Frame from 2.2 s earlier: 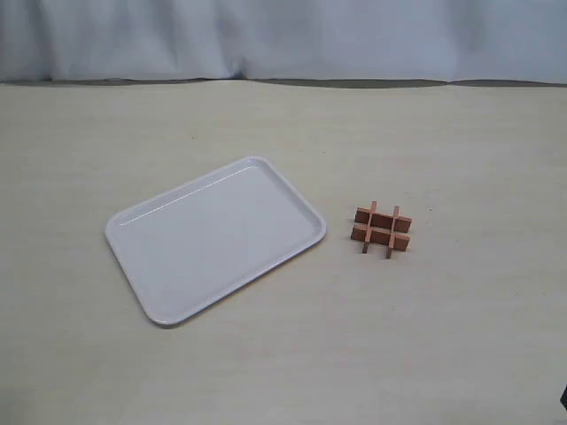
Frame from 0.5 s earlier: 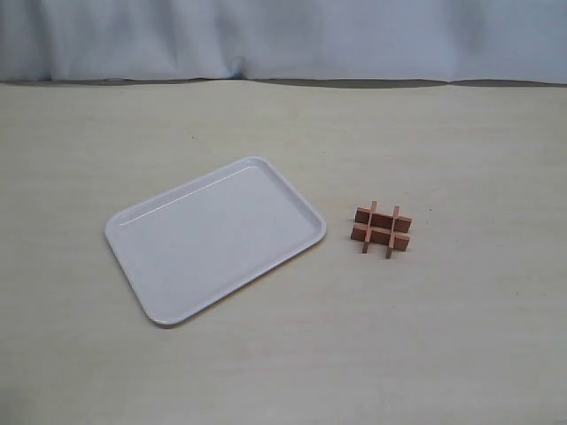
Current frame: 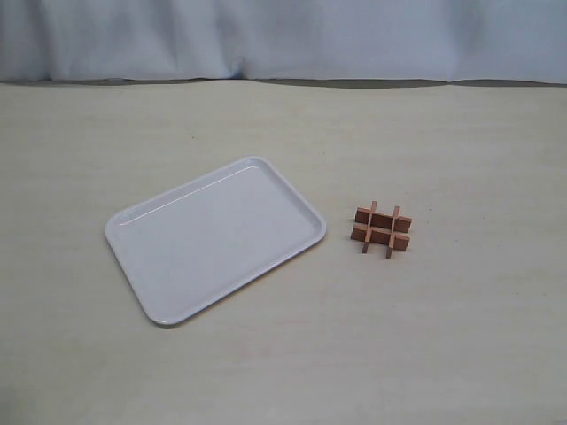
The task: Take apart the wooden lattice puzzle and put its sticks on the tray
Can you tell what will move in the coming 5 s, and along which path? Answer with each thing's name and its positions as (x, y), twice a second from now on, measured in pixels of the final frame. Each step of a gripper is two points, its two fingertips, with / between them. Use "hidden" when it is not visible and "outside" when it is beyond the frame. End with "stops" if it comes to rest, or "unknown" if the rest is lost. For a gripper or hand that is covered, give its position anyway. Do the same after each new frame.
notched wooden stick: (392, 232) (392, 232) (392, 232) (392, 232) (392, 232) hidden hidden hidden hidden hidden (345, 161)
robot's right gripper: outside outside outside (512, 217)/(539, 227) (389, 264)/(393, 263) (377, 243)/(401, 242) (387, 247)/(411, 248) (379, 257)/(395, 258) (386, 258)/(391, 259) (386, 230)/(391, 230) (365, 193)/(370, 194)

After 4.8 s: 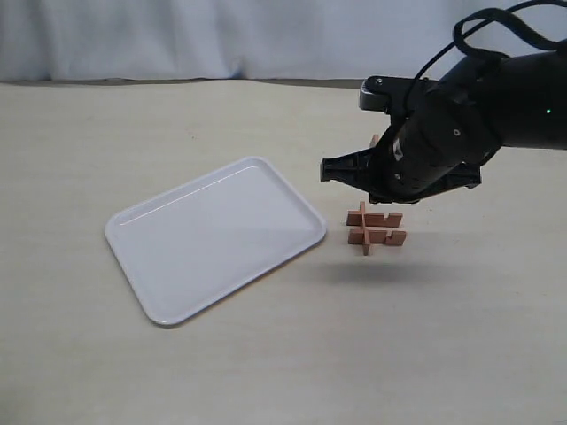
notched wooden stick: (377, 165) (298, 155) (231, 154) (198, 176) (194, 214) stops
notched wooden stick: (364, 228) (364, 228) (364, 228) (364, 228) (364, 228) (364, 228) (364, 228) (364, 228) (362, 228) (360, 199) (357, 179)
robot's right gripper: (373, 195)/(378, 196) (322, 188)/(327, 189) (219, 200)/(224, 200) (200, 219)/(223, 215) (213, 207)/(240, 191) (361, 235)/(390, 225) (356, 257)/(378, 254) (364, 260)/(374, 259) (360, 259)/(366, 259) (360, 229)/(365, 229) (351, 205)/(356, 206)

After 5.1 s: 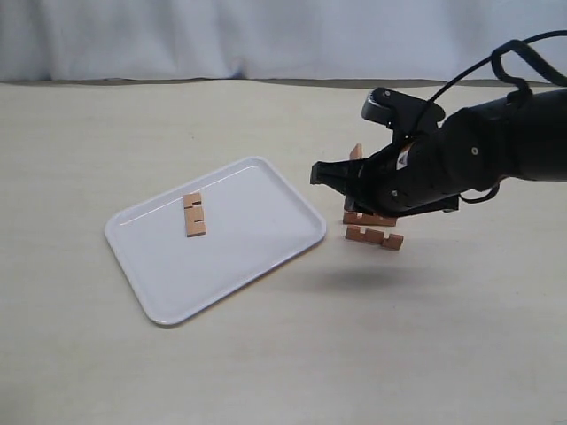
notched wooden stick: (356, 176) (271, 132) (213, 144) (190, 166) (185, 186) (179, 205) (177, 213) stops
robot's right gripper: (348, 204)/(353, 205) (271, 174)/(276, 174) (192, 180)/(197, 180) (163, 187)/(204, 190) (281, 206)/(312, 166) (390, 215)/(429, 185) (340, 217)/(379, 203) (375, 233)/(410, 209) (372, 265)/(405, 241) (362, 253)/(397, 233) (362, 251)/(387, 240)

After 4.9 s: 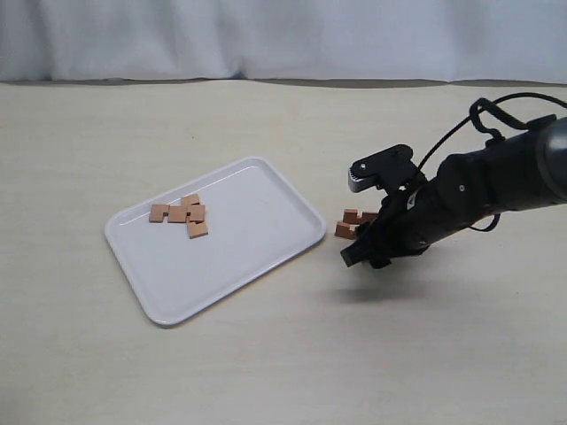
notched wooden stick: (363, 236) (371, 236) (369, 177) (318, 172) (196, 182) (203, 258) stops
notched wooden stick: (370, 218) (387, 208) stops
robot's right gripper: (359, 255)/(393, 239) (373, 255)/(377, 253) (369, 199)/(374, 198) (308, 194)/(313, 194) (193, 207)/(199, 205) (146, 209)/(204, 197) (161, 190)/(207, 141) (291, 106)/(315, 97) (361, 187)/(387, 179) (369, 221)/(400, 212) (379, 213)/(399, 208)

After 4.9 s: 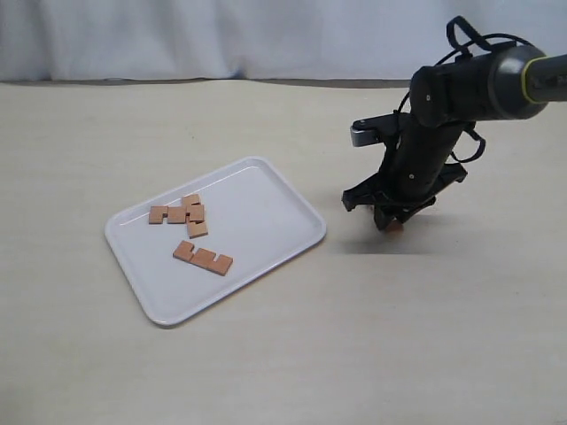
notched wooden stick: (386, 215) (384, 177) (380, 169) (359, 171) (276, 211) (226, 235) stops
robot's right gripper: (379, 224)/(398, 219) (374, 184)/(395, 179) (387, 186)/(410, 183) (335, 186)/(358, 181) (214, 211)/(235, 203) (264, 199)/(268, 197) (536, 203)/(540, 203) outside outside outside outside

